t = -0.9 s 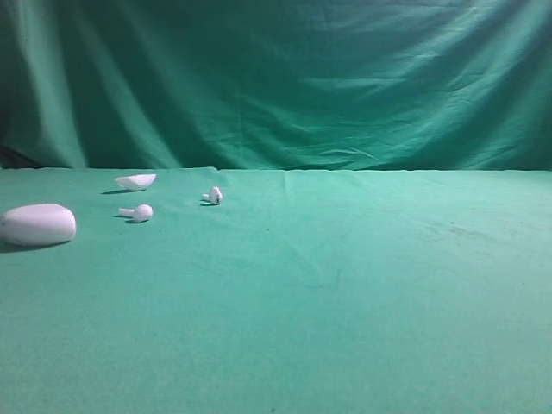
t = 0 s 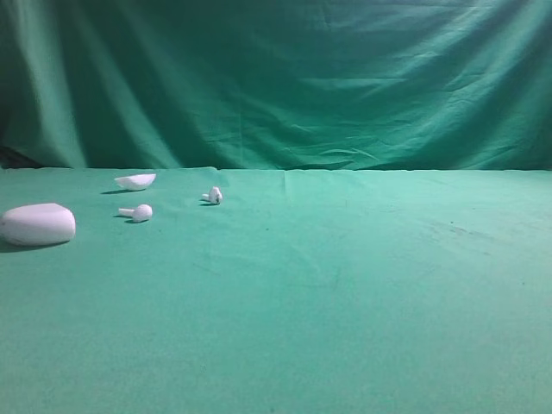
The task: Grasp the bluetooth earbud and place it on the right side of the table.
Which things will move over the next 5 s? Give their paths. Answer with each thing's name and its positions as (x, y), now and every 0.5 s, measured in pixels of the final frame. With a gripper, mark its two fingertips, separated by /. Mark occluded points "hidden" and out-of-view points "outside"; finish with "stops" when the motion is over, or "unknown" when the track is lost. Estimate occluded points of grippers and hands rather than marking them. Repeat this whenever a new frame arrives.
white bluetooth earbud: (213, 196) (213, 196) (213, 196) (213, 196) (213, 196) (213, 196) (213, 196) (220, 191) (249, 93) (427, 66) (547, 96)
black robot gripper: outside outside outside (429, 31)/(440, 34) (279, 108)/(293, 109) (208, 170)/(243, 168) (195, 205)/(237, 200) (212, 198)/(225, 195) (225, 98)/(241, 98) outside outside

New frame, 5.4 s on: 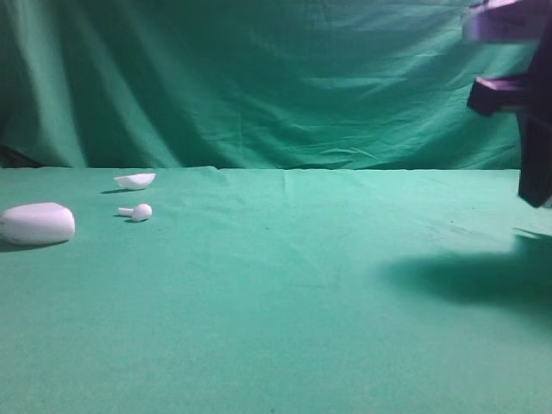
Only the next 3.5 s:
white bluetooth earbud: (546, 203) (544, 218) (541, 223) stops
black robot gripper: (535, 207)/(550, 201) (520, 180)/(531, 177) (499, 135)/(508, 135) outside outside outside outside outside

